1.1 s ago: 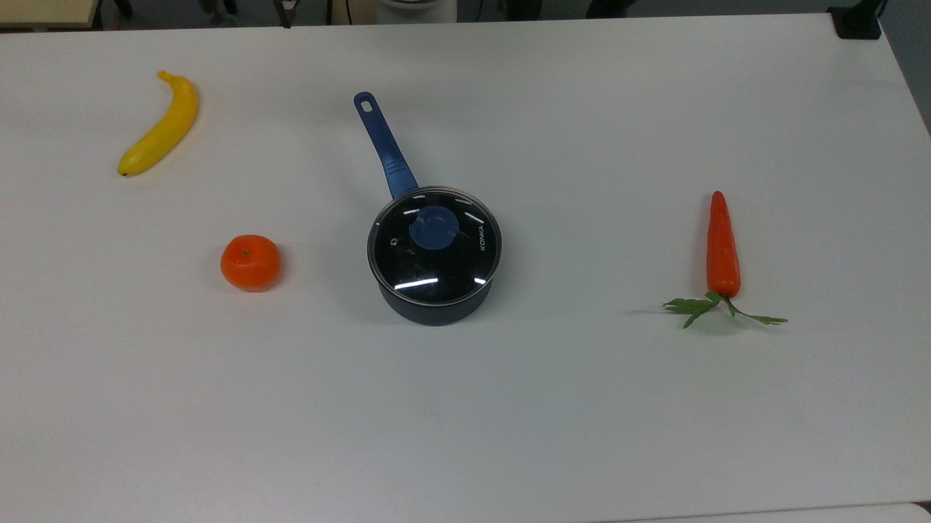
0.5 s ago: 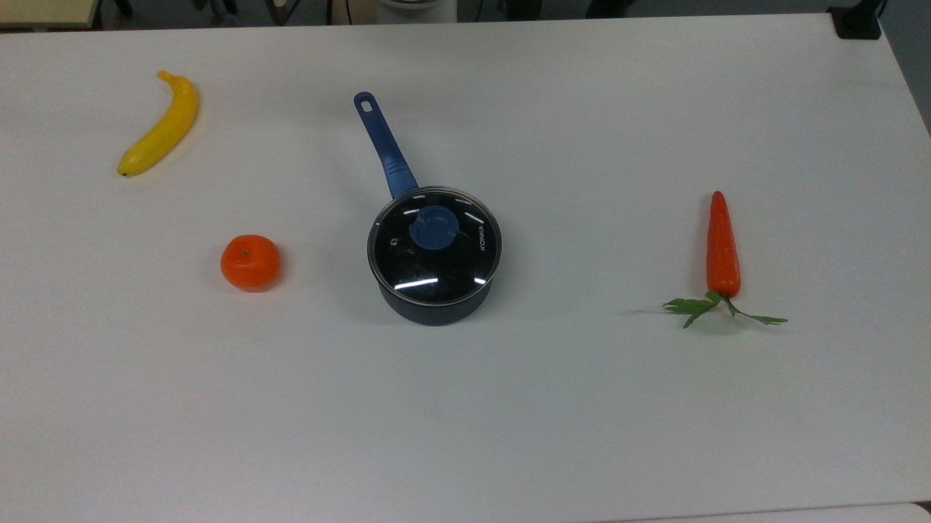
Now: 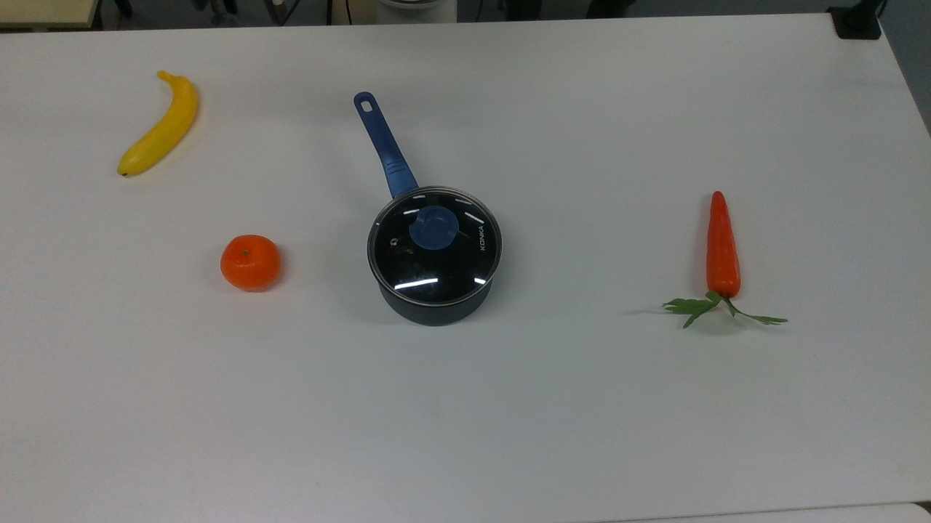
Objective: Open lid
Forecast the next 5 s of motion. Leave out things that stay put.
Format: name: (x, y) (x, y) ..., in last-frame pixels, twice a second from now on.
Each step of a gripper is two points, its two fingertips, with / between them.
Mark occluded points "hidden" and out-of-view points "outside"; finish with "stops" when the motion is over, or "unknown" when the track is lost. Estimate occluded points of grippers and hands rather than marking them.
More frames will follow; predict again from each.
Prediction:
glass lid with blue knob: (433, 245) (433, 245) (433, 245) (433, 245) (433, 245) (433, 245) (433, 245) (432, 245) (415, 218) (316, 163) (260, 146)
gripper: (206, 6)/(277, 19) (240, 44)/(311, 54) (357, 173)/(427, 188) (399, 210)/(466, 228) (396, 222)/(459, 241) (407, 219)/(465, 236) (413, 220)/(461, 235) (416, 222)/(457, 235) (397, 192)/(440, 206) (304, 137)/(345, 153) (230, 120)/(266, 134)

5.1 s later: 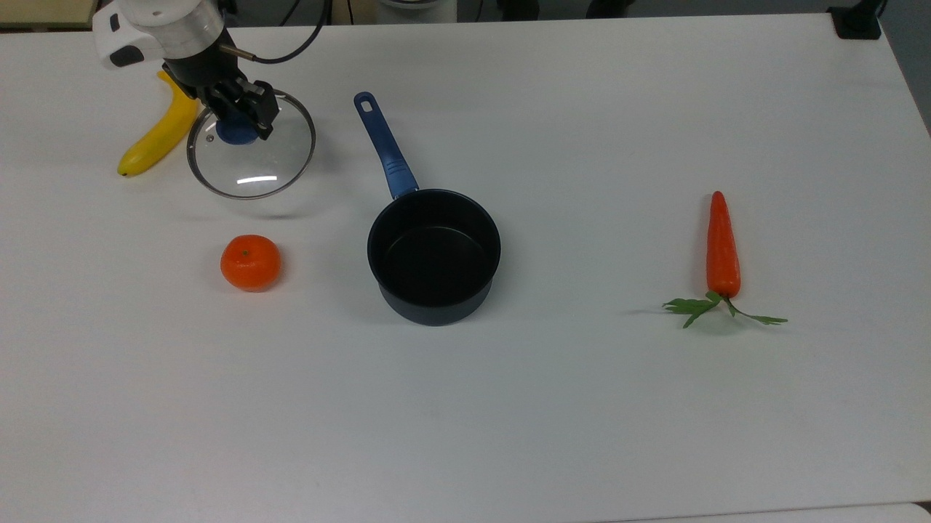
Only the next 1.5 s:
glass lid with blue knob: (250, 144) (263, 171) (270, 184) (272, 186)
gripper: (230, 119)/(265, 133) (249, 147)/(283, 160) (252, 161)/(286, 174) (240, 152)/(291, 172)

